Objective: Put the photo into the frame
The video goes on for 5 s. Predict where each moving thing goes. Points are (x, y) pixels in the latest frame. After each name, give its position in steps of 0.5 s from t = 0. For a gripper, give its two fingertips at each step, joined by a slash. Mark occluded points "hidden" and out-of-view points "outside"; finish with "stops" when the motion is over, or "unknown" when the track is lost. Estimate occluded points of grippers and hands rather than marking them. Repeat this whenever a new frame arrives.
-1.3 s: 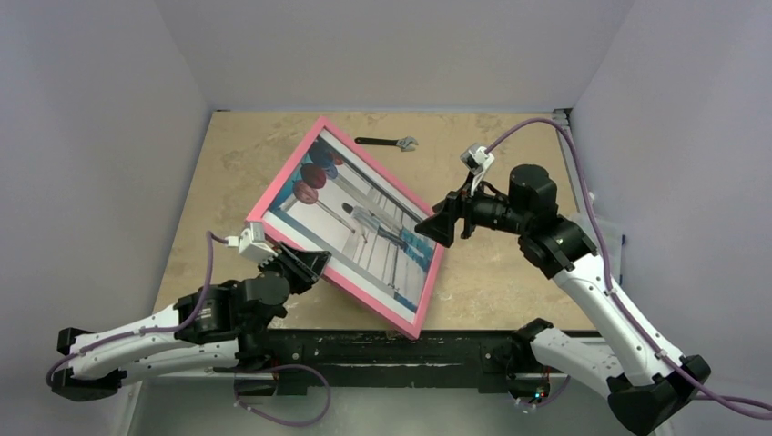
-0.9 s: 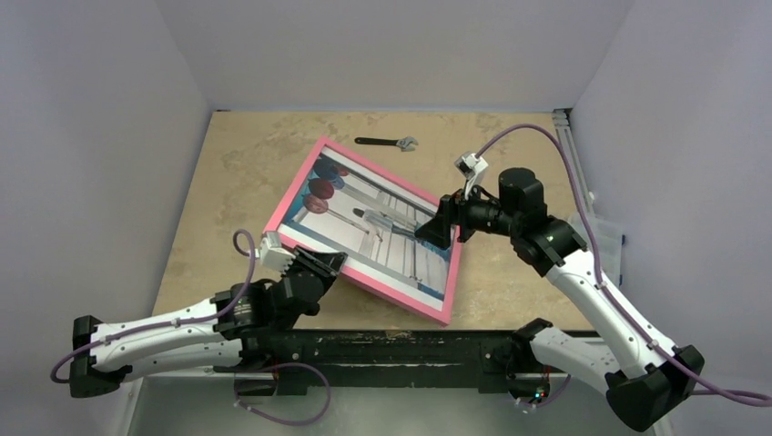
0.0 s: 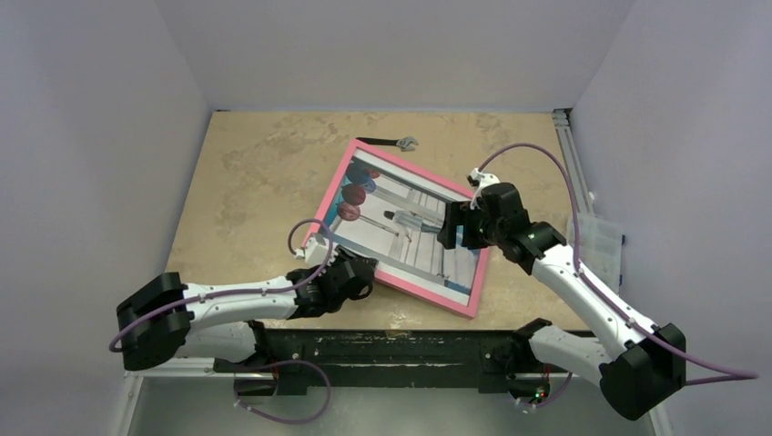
pink picture frame with photo: (407, 226) (423, 226) (432, 230) (432, 230) (432, 230) (432, 230) (432, 231) (432, 236) (425, 238) (411, 235) (404, 237)
robot's left gripper: (367, 271)/(373, 263) (382, 267)/(390, 257) (371, 274)/(398, 254) (369, 275)/(397, 256) (348, 280)/(373, 260) (348, 282)/(372, 264) (363, 278)/(386, 259) (370, 271)/(392, 253) (359, 261)/(382, 242) (342, 248)/(371, 233) (338, 269)/(363, 251)
robot's right gripper: (439, 237)/(467, 234) (451, 237)/(481, 239) (453, 238)/(482, 240) (449, 236)/(479, 239) (436, 212)/(466, 214) (460, 178)/(489, 185) (464, 177)/(491, 187) (455, 183)/(480, 195) (458, 207)/(481, 217) (448, 224)/(472, 232) (448, 230)/(473, 239)

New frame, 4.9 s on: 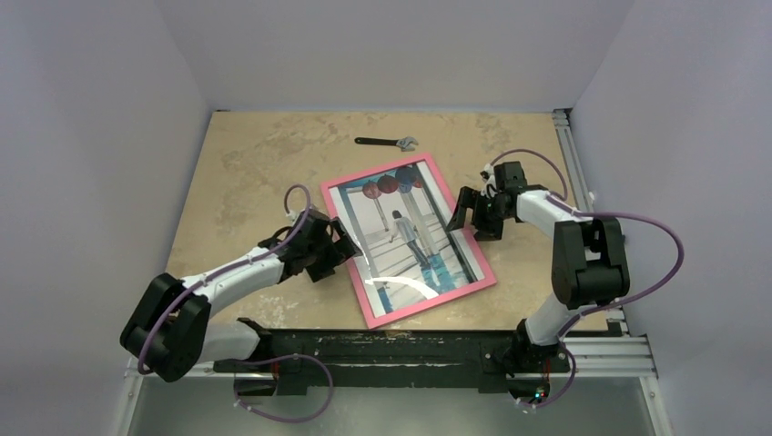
robot's left gripper: (334, 270)/(361, 253) (348, 259)/(374, 242) (342, 249)/(372, 235) (340, 244)/(370, 232) (331, 226)/(361, 215) (330, 219)/(354, 220) (291, 227)/(323, 227) (252, 222)/(286, 211) (242, 221)/(277, 212) (246, 211)/(282, 206) (245, 205)/(281, 200)
robot's right gripper: (448, 230)/(472, 238) (451, 239)/(475, 247) (446, 249)/(470, 257) (444, 254)/(468, 262) (449, 231)/(477, 235) (448, 215)/(474, 216) (474, 210)/(505, 215) (494, 204)/(528, 213) (498, 211)/(532, 220) (499, 203)/(532, 211) (500, 199)/(534, 208)

